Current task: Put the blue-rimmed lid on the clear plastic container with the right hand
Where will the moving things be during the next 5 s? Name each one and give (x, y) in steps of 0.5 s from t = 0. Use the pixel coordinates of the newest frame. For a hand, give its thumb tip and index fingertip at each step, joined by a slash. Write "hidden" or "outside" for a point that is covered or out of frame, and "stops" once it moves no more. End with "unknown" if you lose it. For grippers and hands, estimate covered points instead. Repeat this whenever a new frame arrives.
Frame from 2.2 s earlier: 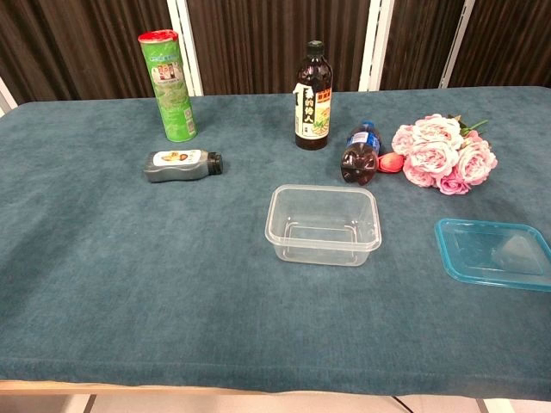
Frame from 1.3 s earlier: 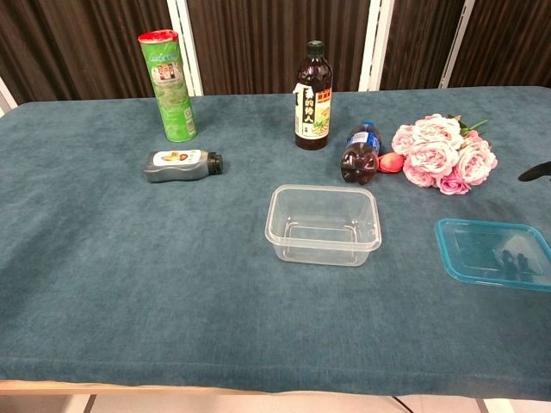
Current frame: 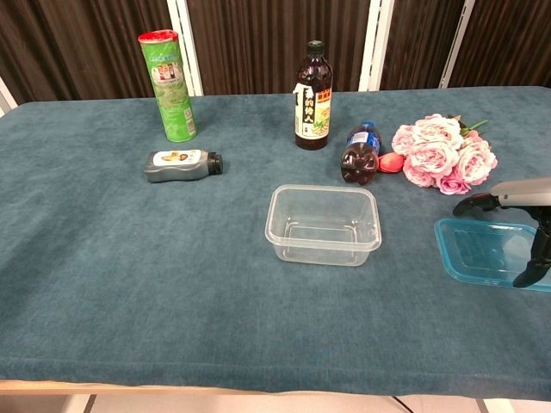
blue-rimmed plastic lid: (500, 253) (500, 253) (499, 253) (499, 251) (498, 243) (491, 225) (470, 196) (407, 181) (358, 187) (332, 199) (332, 200)
right robot hand: (515, 285)/(455, 213) (512, 287)/(453, 215) (510, 288)/(451, 217) (509, 286)/(453, 215) (506, 276)/(453, 205) (499, 257)/(450, 186) (478, 227)/(433, 154) (416, 212)/(374, 139) (365, 218)/(328, 145) (336, 230)/(307, 156) (335, 232)/(307, 159)

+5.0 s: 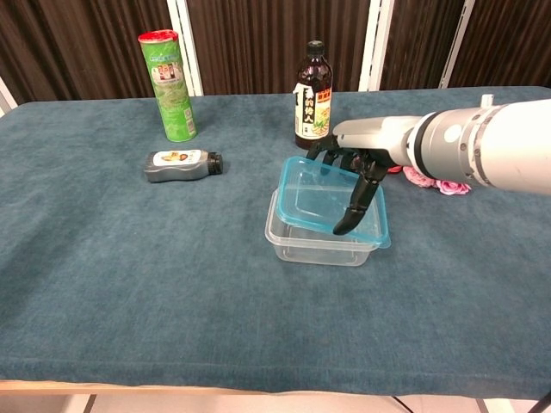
blue-rimmed plastic lid: (332, 200) (326, 203) (321, 205) (320, 209) (320, 213) (320, 216) (322, 217) (323, 219) (325, 219) (326, 217) (328, 213)
right robot hand: (335, 232)/(307, 159) (330, 236)/(302, 163) (324, 238)/(297, 165) (322, 243)/(296, 171) (321, 248)/(295, 176) (321, 251)/(295, 179) (323, 253)/(297, 181) (325, 254)/(298, 183) (327, 254)/(299, 183) (330, 253)/(301, 181) (334, 252)/(303, 177)

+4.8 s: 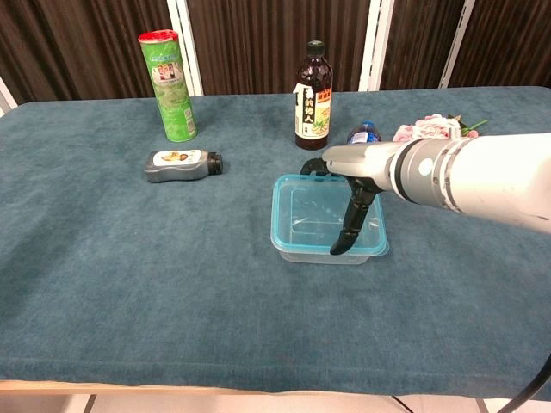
right robot hand: (332, 253)/(302, 178) (336, 251)/(305, 176) (343, 241)/(310, 168) (355, 225)/(329, 180) (350, 226)/(325, 181) (356, 228)/(329, 182) (348, 229)/(327, 191) (348, 231)/(328, 193) (348, 232)/(329, 194) (337, 228)/(316, 187) (315, 227)/(296, 187)

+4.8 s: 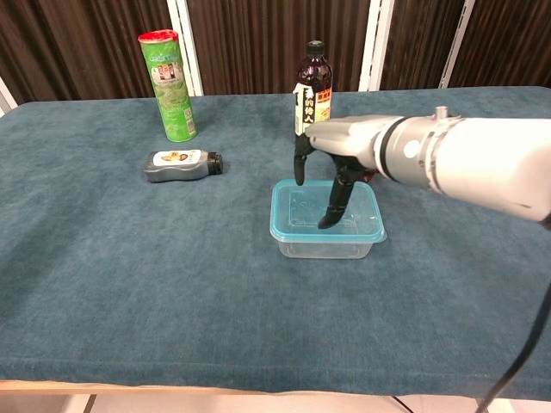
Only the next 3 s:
right robot hand: (320, 226)/(300, 184) (307, 228)/(291, 190) (301, 229)/(288, 193) (300, 231)/(288, 194) (300, 233)/(289, 195) (299, 235)/(289, 197) (319, 214)/(304, 174)

